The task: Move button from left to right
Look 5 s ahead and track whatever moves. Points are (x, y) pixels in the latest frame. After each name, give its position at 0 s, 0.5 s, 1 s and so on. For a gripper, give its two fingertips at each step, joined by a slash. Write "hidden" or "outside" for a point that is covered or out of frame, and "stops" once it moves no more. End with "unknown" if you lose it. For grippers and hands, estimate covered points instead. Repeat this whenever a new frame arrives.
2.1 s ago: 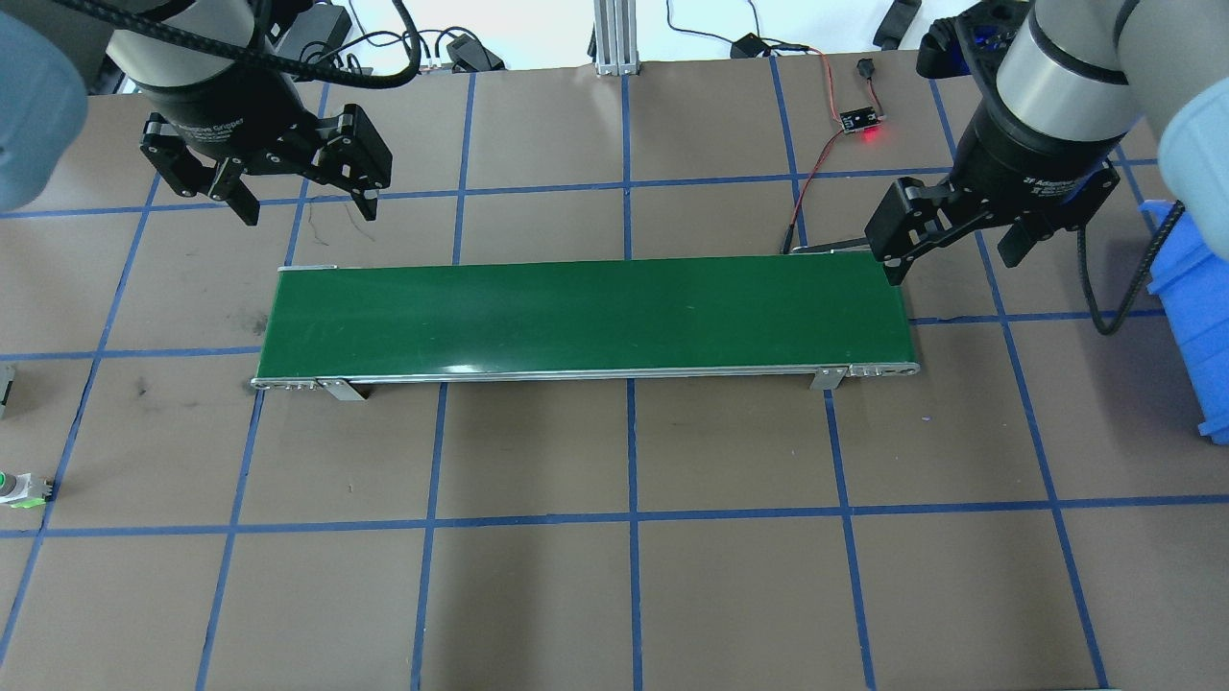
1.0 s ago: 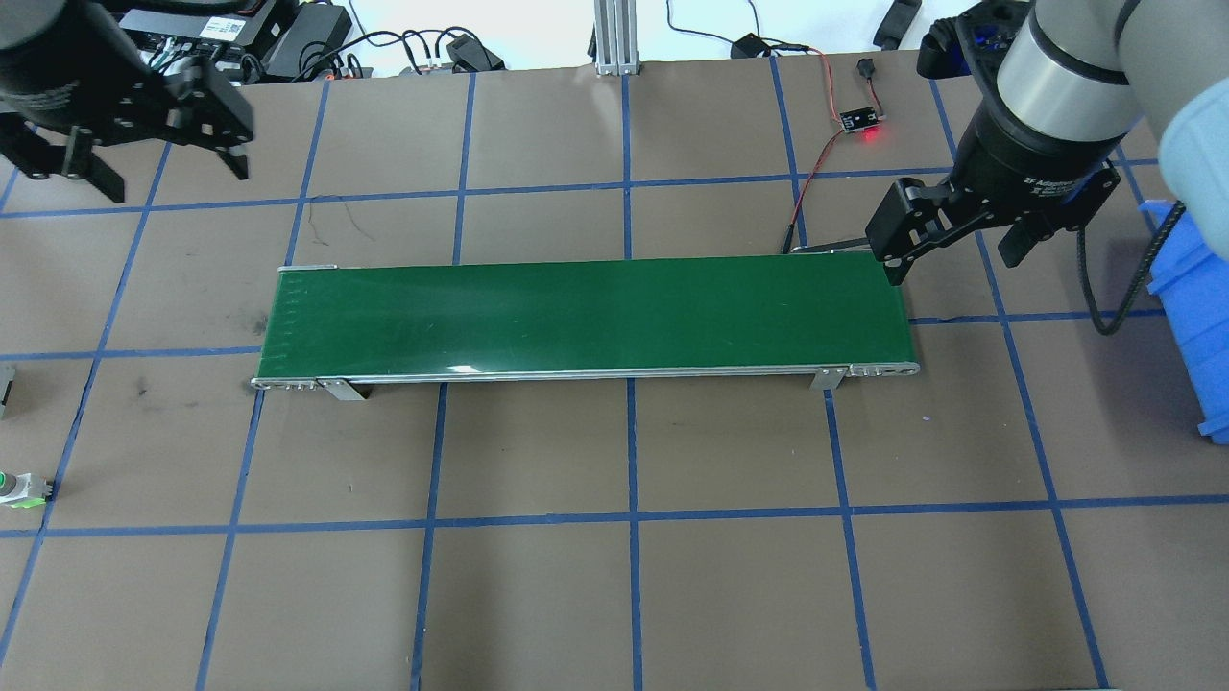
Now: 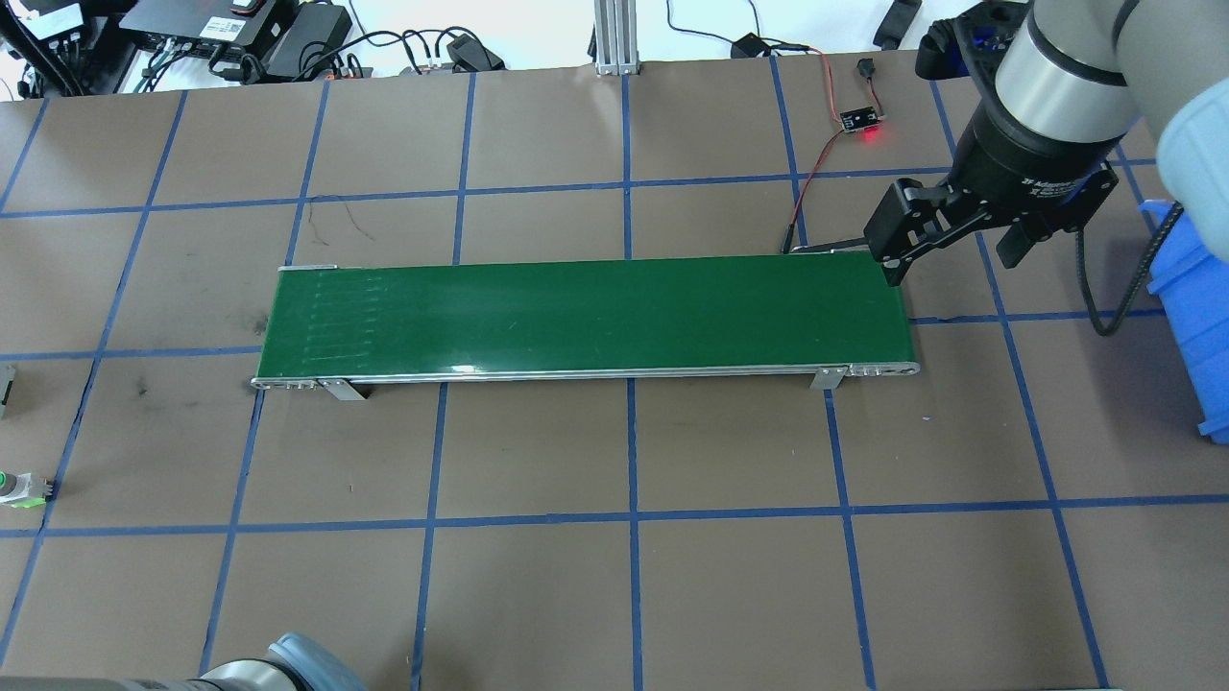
green push button with white body: (23, 491) (23, 491) (23, 491) (23, 491) (23, 491) (23, 491) (23, 491) (23, 491) (14, 488) (24, 407) (152, 328)
robot's left gripper: outside outside outside outside/(8, 502) outside/(13, 497) outside/(29, 490) outside/(30, 497) (15, 506)/(22, 504) (10, 501)/(14, 500) (21, 419)/(26, 418) (157, 336)/(160, 336)

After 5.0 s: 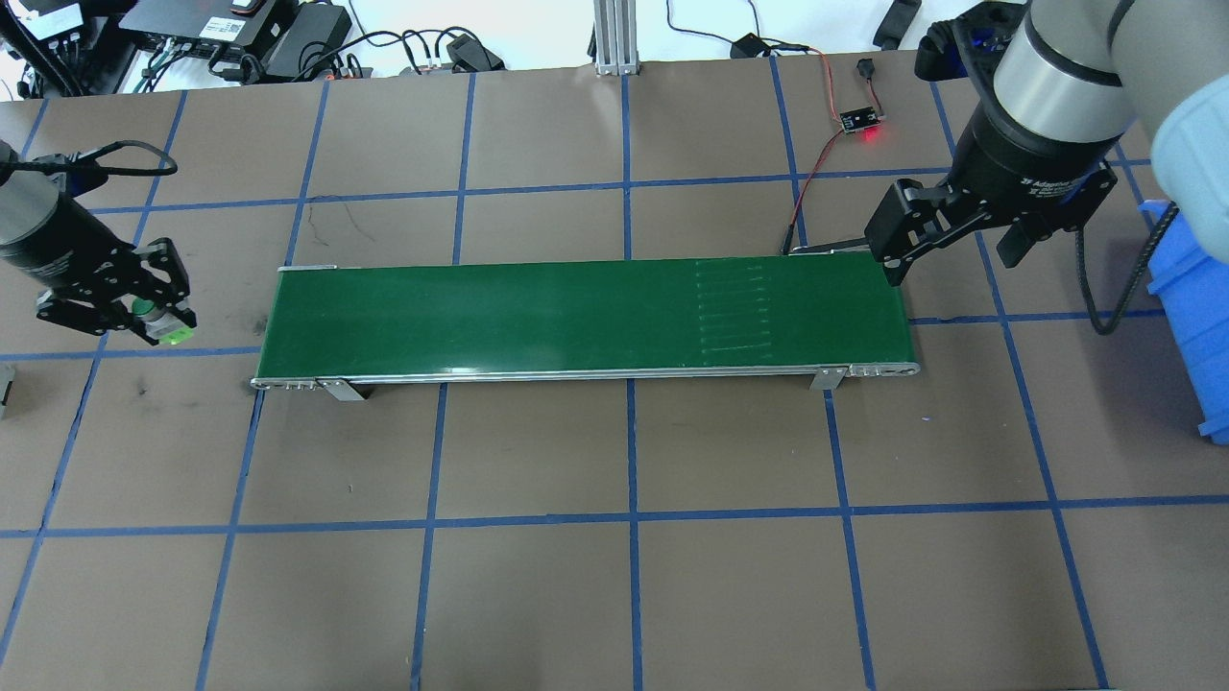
green push button with white body: (161, 322) (252, 290) (303, 275) (317, 276) (328, 294) (337, 305) (348, 311) (372, 315) (411, 315) (450, 313) (493, 311)
robot's left gripper: (169, 332)/(169, 332) (267, 303)/(267, 303) (319, 286)/(319, 286) (331, 288)/(331, 288) (340, 303)/(340, 303) (350, 316)/(350, 314) (332, 347)/(358, 284) (330, 350)/(357, 287) (329, 349)/(357, 287) (274, 329)/(322, 272) (197, 244)/(269, 191)
robot's right gripper: (892, 274)/(1005, 257) (891, 274)/(1003, 258) (889, 273)/(1001, 258) (889, 274)/(1001, 259) (889, 275)/(1001, 259) (889, 275)/(1000, 259) (889, 275)/(1000, 259) (889, 275)/(1000, 259) (883, 271)/(994, 256) (864, 259)/(967, 247) (829, 255)/(915, 245)

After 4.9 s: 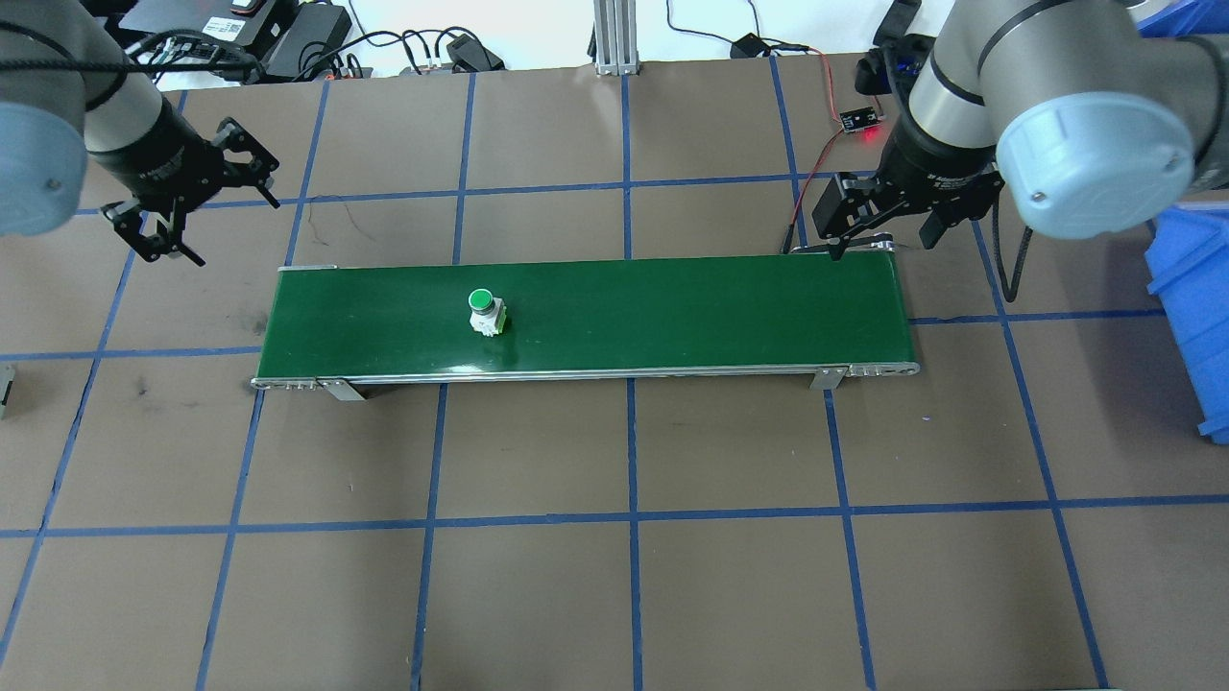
green push button with white body: (486, 311) (525, 311) (567, 309) (607, 309) (652, 307) (694, 306) (738, 305) (780, 304) (835, 278) (974, 236) (1102, 228)
robot's left gripper: (204, 259)/(272, 205) (215, 177)/(309, 134) (221, 171)/(329, 139) (229, 176)/(338, 146) (234, 183)/(342, 153) stops
robot's right gripper: (835, 253)/(925, 243) (806, 262)/(883, 253) (793, 266)/(867, 265) (765, 263)/(836, 275) (763, 265)/(833, 277) (748, 258)/(819, 281) (723, 262)/(790, 284) (772, 301)/(780, 303) (811, 292)/(816, 292) (950, 233)/(955, 232) (1214, 245)/(1218, 242)

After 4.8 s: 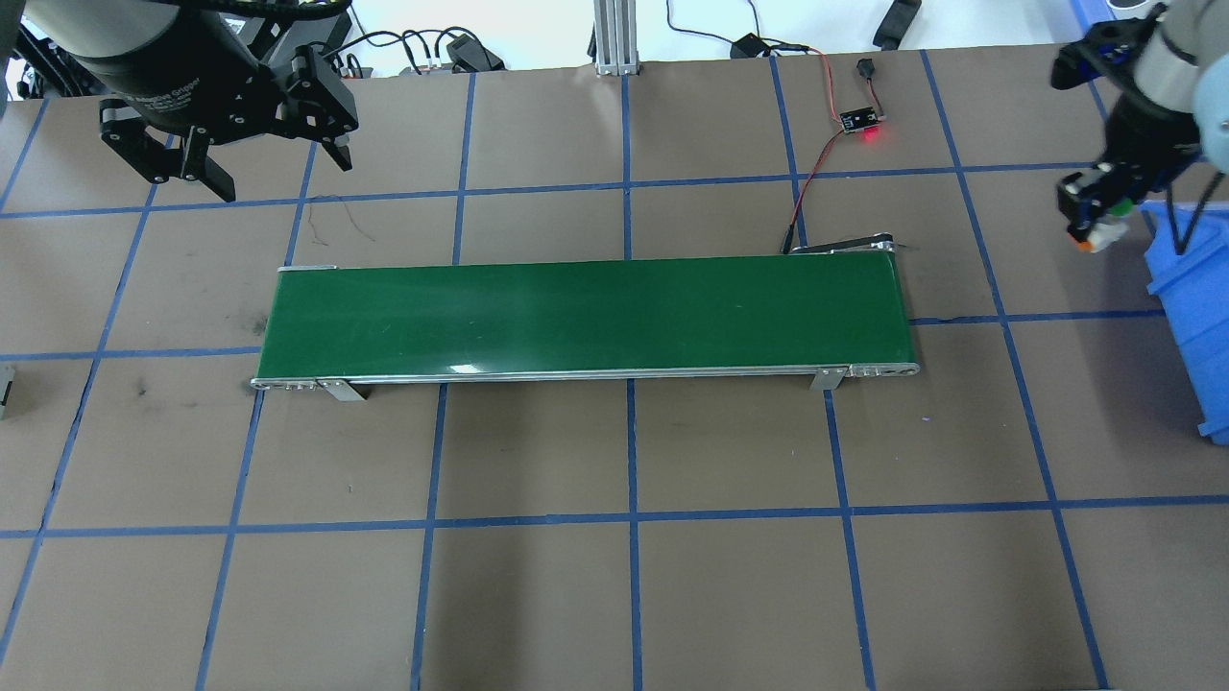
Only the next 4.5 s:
robot's right gripper: (1097, 230)/(1102, 228) outside outside outside outside outside outside (1064, 231)/(1170, 193) (927, 203)/(1039, 179) (858, 190)/(967, 173)

